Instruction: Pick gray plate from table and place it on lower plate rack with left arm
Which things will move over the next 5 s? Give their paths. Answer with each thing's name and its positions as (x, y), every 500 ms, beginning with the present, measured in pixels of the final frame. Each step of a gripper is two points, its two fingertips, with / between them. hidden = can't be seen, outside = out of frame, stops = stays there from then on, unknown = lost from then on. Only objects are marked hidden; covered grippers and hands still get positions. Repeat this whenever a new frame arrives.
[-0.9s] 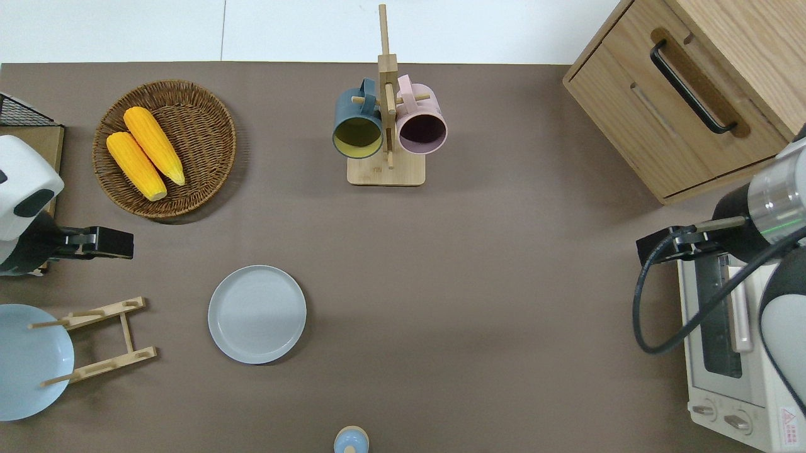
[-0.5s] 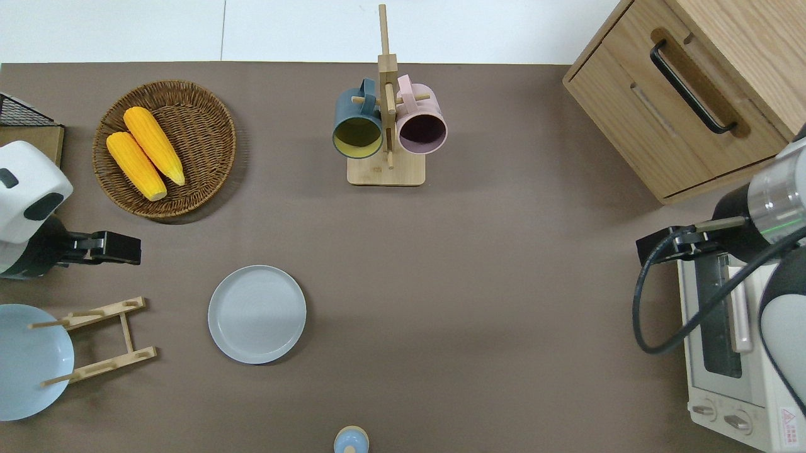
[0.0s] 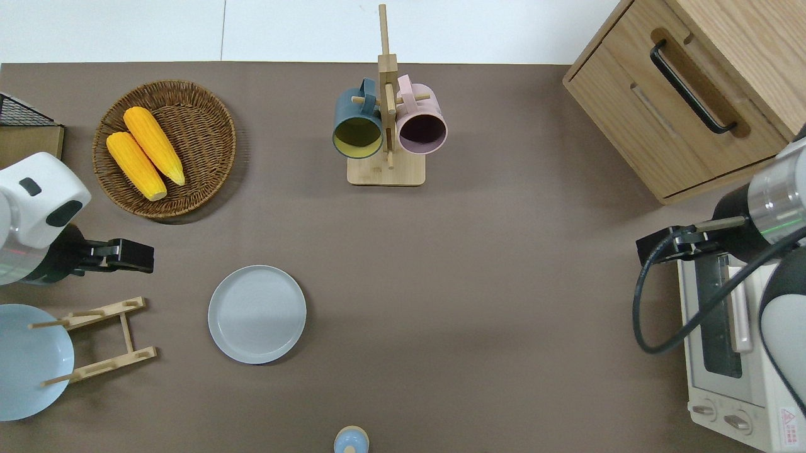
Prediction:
gray plate: (257, 315) (257, 315) (257, 315) (257, 315) (257, 315) (259, 313) (259, 312) (257, 304) (242, 301) (207, 305) (143, 317)
robot's left gripper: (147, 265)/(83, 269) (182, 280)/(126, 286) (208, 303)/(159, 311) (224, 317)/(179, 328) (231, 318)/(192, 328) (217, 323)/(213, 324) (216, 322)/(215, 323) (211, 315)/(209, 316) (192, 309)/(191, 310) (151, 311)/(149, 312) (61, 322)/(59, 322)

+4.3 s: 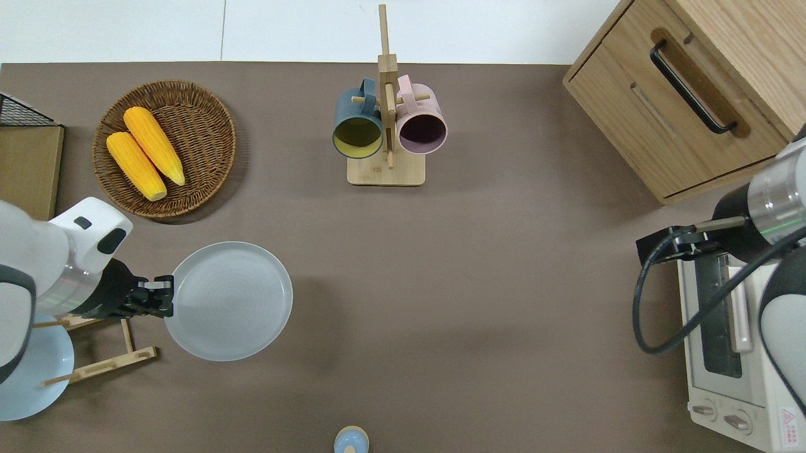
gray plate: (228, 301) (164, 313) (100, 326) (41, 337) (56, 336) (71, 334) (79, 335) (84, 337) stops
robot's left gripper: (169, 310)/(168, 311) (99, 317)/(97, 317) outside outside outside (9, 352)/(6, 352) (28, 352)/(26, 353) (34, 351)/(32, 352) (46, 351)/(30, 356) (70, 339)/(5, 363) (79, 313)/(2, 332)

